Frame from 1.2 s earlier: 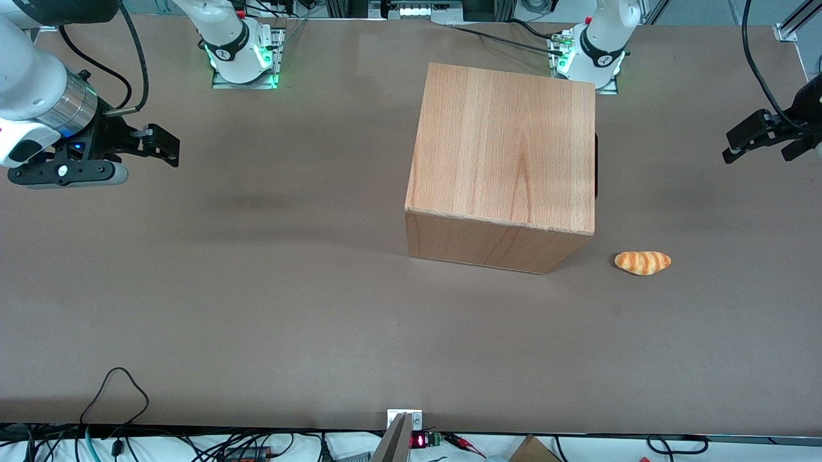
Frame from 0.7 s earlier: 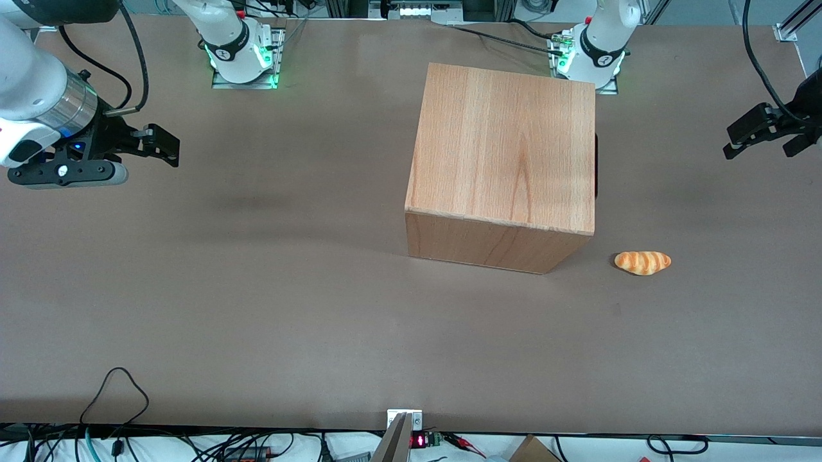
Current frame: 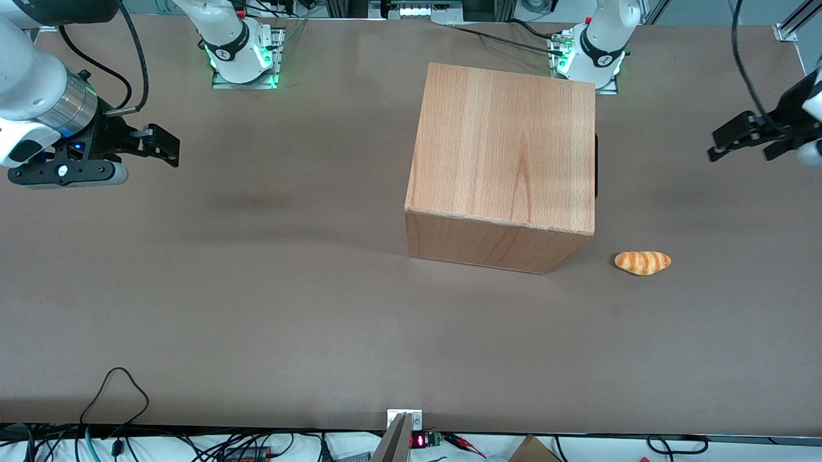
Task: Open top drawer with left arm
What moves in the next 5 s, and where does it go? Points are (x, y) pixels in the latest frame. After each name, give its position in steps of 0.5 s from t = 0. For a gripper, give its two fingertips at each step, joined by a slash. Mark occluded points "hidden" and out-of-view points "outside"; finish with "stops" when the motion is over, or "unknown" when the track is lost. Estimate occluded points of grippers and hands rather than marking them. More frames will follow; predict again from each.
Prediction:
wooden top drawer with black handle: (520, 168) (520, 168) (520, 168) (520, 168) (520, 168) (520, 168) (520, 168) (524, 168) (541, 170) (572, 173) (602, 175)
right gripper: (710, 158)/(768, 158) (655, 165)/(702, 167) (617, 170)/(642, 172) (598, 171)/(606, 174) (595, 169)/(598, 175) (595, 168)/(597, 176) (595, 168)/(597, 176) (598, 171)/(601, 179) (612, 177)/(615, 184) (644, 181)/(646, 187) (675, 183)/(677, 190)

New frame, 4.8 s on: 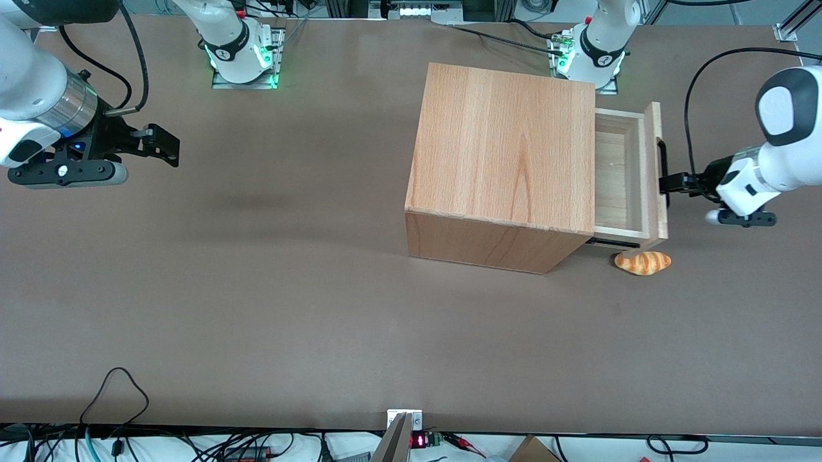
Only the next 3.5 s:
wooden top drawer with black handle: (588, 175) (613, 177) (627, 178) stops
right gripper: (660, 182)/(663, 189) (687, 184)/(690, 191) (709, 184)/(711, 190) (740, 179)/(753, 184) (764, 169)/(814, 171) (750, 167)/(807, 170) (738, 164)/(800, 168) (734, 152)/(796, 156)

